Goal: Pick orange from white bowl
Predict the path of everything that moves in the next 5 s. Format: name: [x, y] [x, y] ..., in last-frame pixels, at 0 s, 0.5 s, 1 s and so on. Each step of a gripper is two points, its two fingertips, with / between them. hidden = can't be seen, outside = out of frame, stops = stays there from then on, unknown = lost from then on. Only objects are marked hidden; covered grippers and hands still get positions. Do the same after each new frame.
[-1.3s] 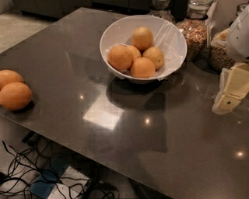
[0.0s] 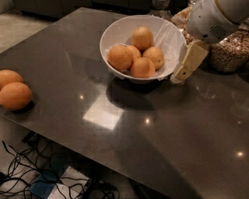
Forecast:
robot gripper: [174, 81]/[172, 20] [169, 78]/[167, 16] [163, 75]/[162, 13] [157, 74]/[158, 13] [151, 73]/[154, 14] [144, 71]/[149, 14] [137, 68]/[141, 14] [133, 63]/[131, 19] [130, 59]/[125, 27] [127, 60]/[122, 35] [126, 64]/[120, 37]

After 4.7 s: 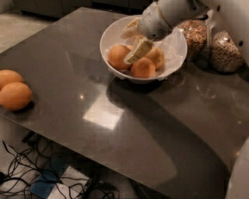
orange: [120, 57] [120, 57] [120, 57] [120, 57] [120, 57] [120, 57] [119, 56] [119, 54] [123, 50] [130, 48] [135, 48]
robot gripper: [127, 62]/[121, 37] [126, 65]/[120, 37] [124, 66]/[118, 39] [122, 68]/[116, 43] [121, 69]/[115, 46] [120, 70]/[115, 47] [120, 68]/[115, 46] [120, 67]/[116, 44] [123, 63]/[118, 40] [131, 62]/[125, 38] [137, 61]/[130, 37]

